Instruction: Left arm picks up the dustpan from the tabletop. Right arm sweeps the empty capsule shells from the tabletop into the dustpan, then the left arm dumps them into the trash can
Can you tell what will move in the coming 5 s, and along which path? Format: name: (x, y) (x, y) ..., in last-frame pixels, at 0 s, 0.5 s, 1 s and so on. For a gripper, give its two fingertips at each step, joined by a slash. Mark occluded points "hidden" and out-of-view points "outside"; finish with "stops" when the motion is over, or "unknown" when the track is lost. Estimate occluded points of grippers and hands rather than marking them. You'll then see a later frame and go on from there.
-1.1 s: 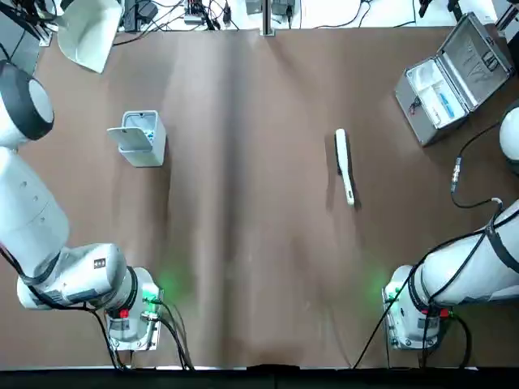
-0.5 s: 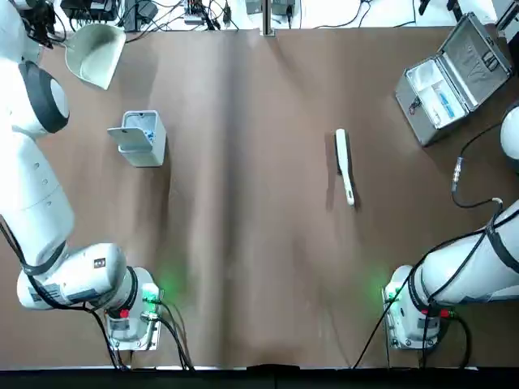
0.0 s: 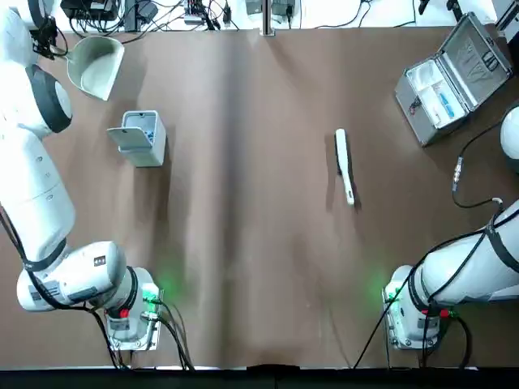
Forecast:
pale green dustpan: (94, 66) (95, 84) (95, 102) (93, 113) (92, 115) stops
left gripper: (54, 49)/(51, 57) (57, 67)/(54, 75) (59, 87)/(56, 95) (57, 99)/(54, 107) (56, 100)/(53, 110) (54, 94)/(49, 113) outside outside outside outside outside

